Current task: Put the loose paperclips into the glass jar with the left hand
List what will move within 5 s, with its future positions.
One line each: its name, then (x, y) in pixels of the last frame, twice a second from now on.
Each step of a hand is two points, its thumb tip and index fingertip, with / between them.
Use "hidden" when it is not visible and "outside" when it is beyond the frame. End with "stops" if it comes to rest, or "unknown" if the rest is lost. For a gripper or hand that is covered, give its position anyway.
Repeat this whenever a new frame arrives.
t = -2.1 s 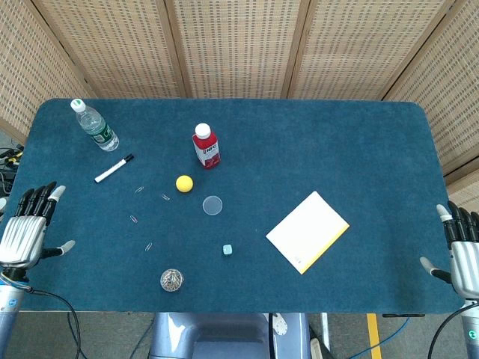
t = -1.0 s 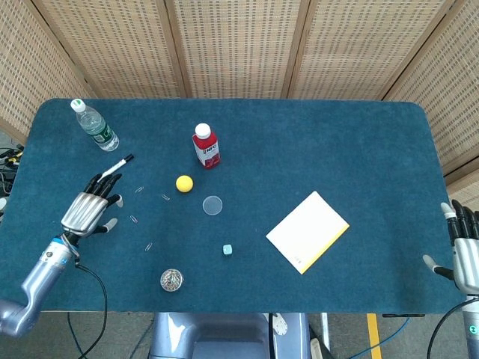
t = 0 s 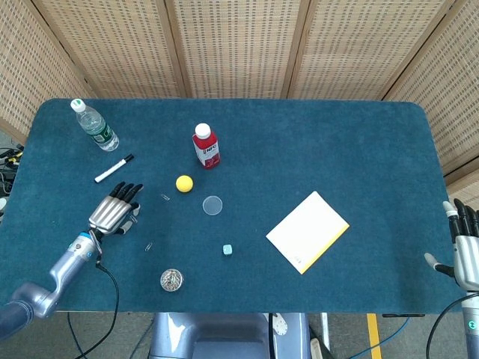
pink paperclip: (134, 219) (134, 219) (134, 220) (133, 219) (145, 236) (157, 261) (166, 282) (171, 280) stops
left robot hand: (132, 222)/(135, 215) (134, 222)/(138, 216) (134, 222)/(134, 219) (133, 221)/(132, 218) (147, 238)/(145, 235) (158, 262)/(157, 259) (166, 283)/(165, 279) (165, 273)/(186, 254) (144, 242)/(156, 237) (146, 246)/(158, 241) (145, 250)/(156, 246)

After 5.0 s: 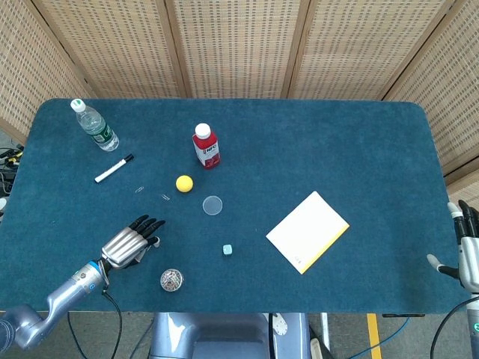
left robot hand: (145, 250)/(156, 246) (136, 248)/(145, 246) (129, 246)/(144, 231) (131, 254)/(141, 239) (137, 252)/(143, 244) (139, 251)/(144, 245) (140, 252)/(144, 246) (142, 252)/(144, 247) stops

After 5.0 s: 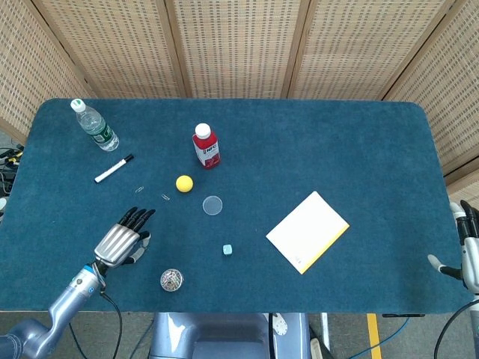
silver paperclip: (144, 248) (160, 270) (167, 281) (169, 280) stops
left robot hand: (144, 249)/(144, 246) (158, 271)/(159, 268) (165, 282)/(165, 278) (165, 280)/(173, 268) (161, 272)/(175, 253) (146, 230)/(154, 216) (148, 201)/(151, 192) (158, 198)/(161, 191) (164, 200)/(166, 194) stops
right robot hand: (429, 255)/(451, 203) (429, 255)/(452, 203) (430, 255)/(453, 203) (431, 255)/(454, 203) (431, 255)/(454, 203) (431, 255)/(454, 203) (431, 255)/(454, 203) (433, 254)/(457, 202) stops

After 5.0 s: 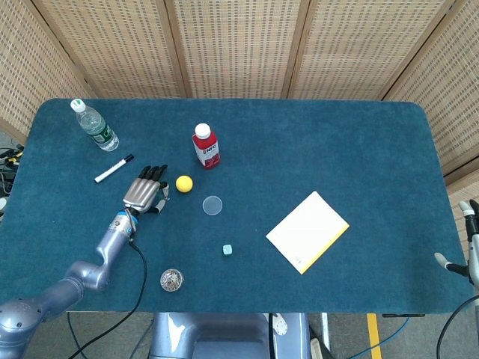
left robot hand: (164, 200)/(166, 196) (163, 201)/(165, 197) (162, 201)/(165, 197) (162, 201)/(165, 197) (163, 200)/(165, 197) (163, 200)/(165, 197) (163, 201)/(165, 198) (163, 203)/(165, 199) (163, 204)/(164, 200) (162, 205)/(162, 201) (162, 206)/(159, 204)

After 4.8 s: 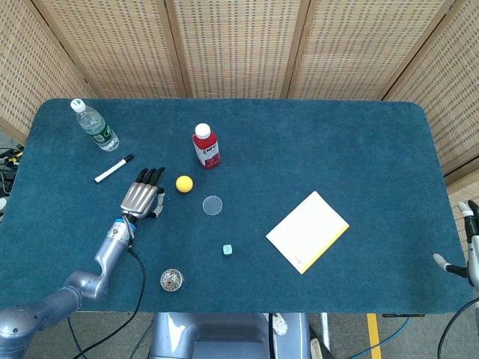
silver paperclip: (161, 205) (160, 203) (166, 213) (165, 260) (167, 278) (171, 280) stops
left robot hand: (162, 206)/(159, 204) (162, 205)/(159, 203) (167, 215)/(165, 212) (166, 261)/(165, 258) (167, 278)/(169, 275) (171, 282)/(177, 274) (169, 272)/(180, 259) (150, 236)/(159, 220) (130, 200)/(136, 188) (128, 189)/(133, 181) (134, 192)/(139, 184)

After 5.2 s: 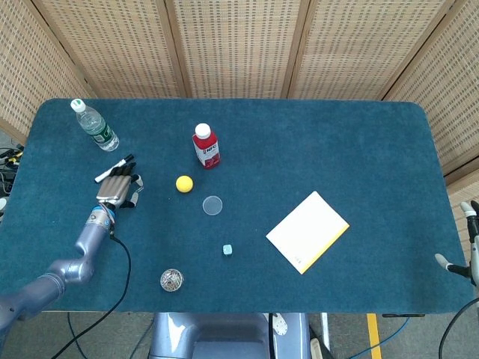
silver paperclip: (139, 190) (139, 192) (138, 192) (138, 192) (138, 192) (138, 192) (138, 194) (138, 195) (136, 193) (144, 199) (167, 244)
left robot hand: (136, 194)/(141, 185) (138, 202)/(143, 195) (130, 197)/(134, 188) (128, 194)/(131, 186) (132, 197)/(135, 188) (136, 197)/(139, 188) (138, 195)/(139, 191) (138, 197)/(138, 194) (136, 194)/(135, 192) (144, 200)/(144, 197) (167, 245)/(166, 242)

